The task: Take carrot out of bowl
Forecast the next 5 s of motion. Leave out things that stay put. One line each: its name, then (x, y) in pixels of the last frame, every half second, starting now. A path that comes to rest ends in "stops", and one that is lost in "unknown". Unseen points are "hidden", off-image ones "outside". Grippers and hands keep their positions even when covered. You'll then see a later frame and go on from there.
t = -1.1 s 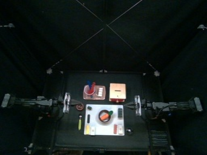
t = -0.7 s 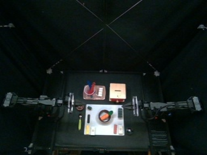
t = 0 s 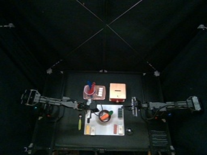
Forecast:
orange toy carrot: (106, 116) (106, 116) (106, 116) (106, 116) (106, 116) (106, 116) (106, 115) (102, 114) (98, 114) (95, 114) (93, 115)
robot's left gripper: (97, 111) (103, 115) (104, 116) (105, 114) (105, 115) (105, 116) (106, 115) (99, 111) (93, 112) (94, 114) (92, 116)

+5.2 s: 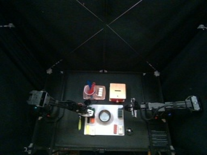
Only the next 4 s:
orange toy carrot: (93, 116) (93, 116) (93, 116) (92, 116) (90, 116) (88, 116) stops
robot's left gripper: (92, 116) (92, 116) (92, 116) (92, 114) (94, 110) (93, 115) (92, 115) (91, 115) (90, 113)
robot's right gripper: (125, 108) (125, 108) (125, 108) (125, 108) (125, 108) (125, 108) (122, 110) (118, 110) (120, 109)

